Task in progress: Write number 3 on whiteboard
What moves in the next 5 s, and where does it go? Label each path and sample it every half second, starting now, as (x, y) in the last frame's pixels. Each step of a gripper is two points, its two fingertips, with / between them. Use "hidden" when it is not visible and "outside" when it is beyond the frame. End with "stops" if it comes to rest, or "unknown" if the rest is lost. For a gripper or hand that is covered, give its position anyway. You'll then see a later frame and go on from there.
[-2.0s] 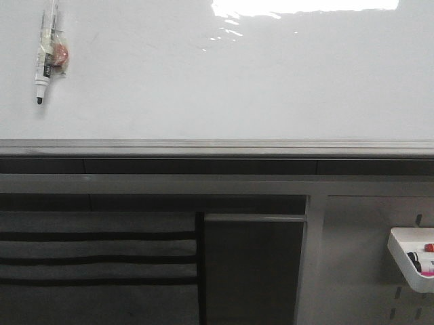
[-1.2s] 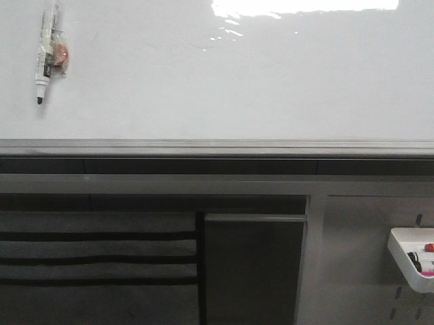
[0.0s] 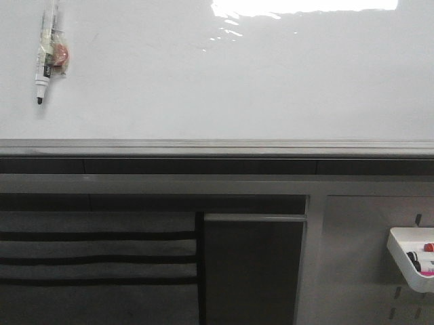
black whiteboard marker with taped red magnet: (48, 50) (48, 50) (48, 50) (48, 50) (48, 50) (48, 50) (48, 50) (49, 50) (45, 45) (30, 38) (54, 37)
left gripper: outside outside outside outside outside outside (34, 61)/(4, 54) (67, 82)/(18, 76) (47, 79)/(32, 69) (18, 84)/(7, 63) (24, 105)/(11, 69)

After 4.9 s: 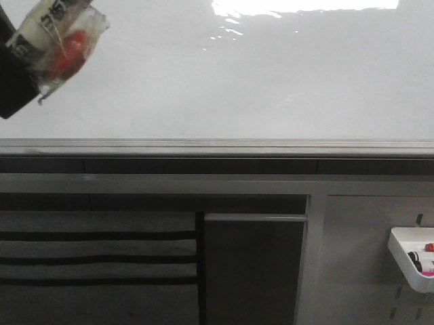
black whiteboard marker with taped red magnet: (52, 37) (64, 40) (68, 43) (68, 44) (110, 34) (284, 10) (408, 17) (413, 11) (372, 7) (306, 15) (291, 28)
left gripper: (22, 103)/(10, 68) (31, 115)/(16, 76) (34, 121)/(18, 81) (32, 123)/(16, 83) (20, 75)/(8, 52) outside outside outside outside outside outside
right gripper: outside (112, 0)/(142, 15) (105, 7)/(138, 14) (99, 15)/(134, 13) (99, 16)/(134, 14) outside outside outside outside outside (295, 16)/(311, 18)

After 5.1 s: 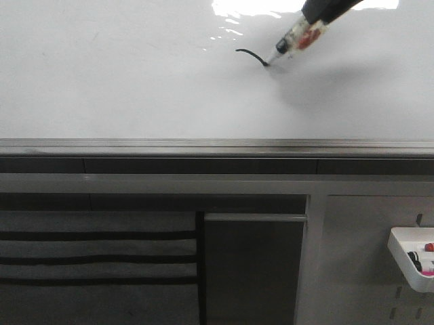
black whiteboard marker with taped red magnet: (303, 32) (317, 57) (285, 58) (245, 42) (238, 25) (229, 11) (213, 11) (197, 12) (175, 14) (116, 19) (55, 24)
left gripper: outside outside outside outside outside outside outside outside (154, 58)/(140, 34) (106, 55)/(91, 38) (61, 50)/(43, 42)
right gripper: (308, 18)/(323, 21) (321, 43)/(338, 45) (289, 43)/(306, 45) (252, 32)/(269, 36) outside outside outside outside outside outside outside

